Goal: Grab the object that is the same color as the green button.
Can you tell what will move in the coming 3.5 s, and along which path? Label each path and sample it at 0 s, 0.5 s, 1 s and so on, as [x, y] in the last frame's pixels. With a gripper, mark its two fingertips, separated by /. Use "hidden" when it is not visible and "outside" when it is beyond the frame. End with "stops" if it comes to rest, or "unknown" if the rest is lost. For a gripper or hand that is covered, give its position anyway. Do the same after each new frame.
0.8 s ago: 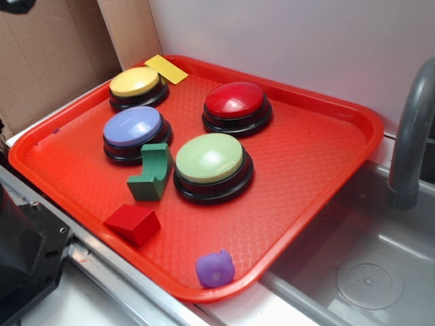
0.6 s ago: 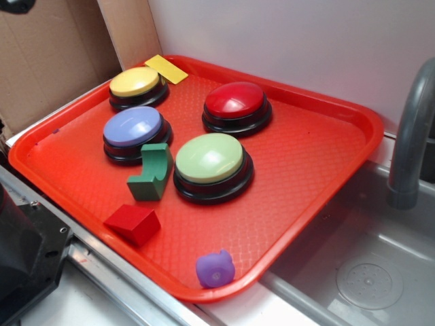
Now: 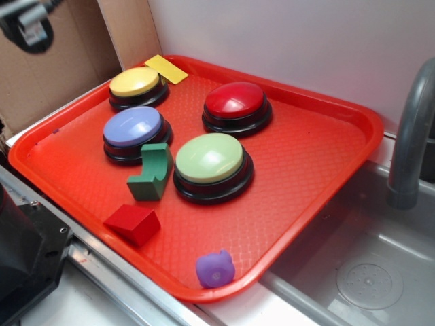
green arch block: [151, 173] [151, 173] [151, 173] [151, 173] [151, 171] [149, 170] [136, 179] [121, 173]
red wedge block: [134, 224] [134, 224] [134, 224] [134, 224] [133, 225] [134, 233] stops
robot's right gripper: [22, 29]/[48, 48] [75, 80]/[92, 112] [116, 130]/[129, 167] [132, 161]/[148, 199] [145, 168]/[162, 204] [147, 171]/[163, 195] [149, 178]/[158, 190] [131, 162]/[141, 173]

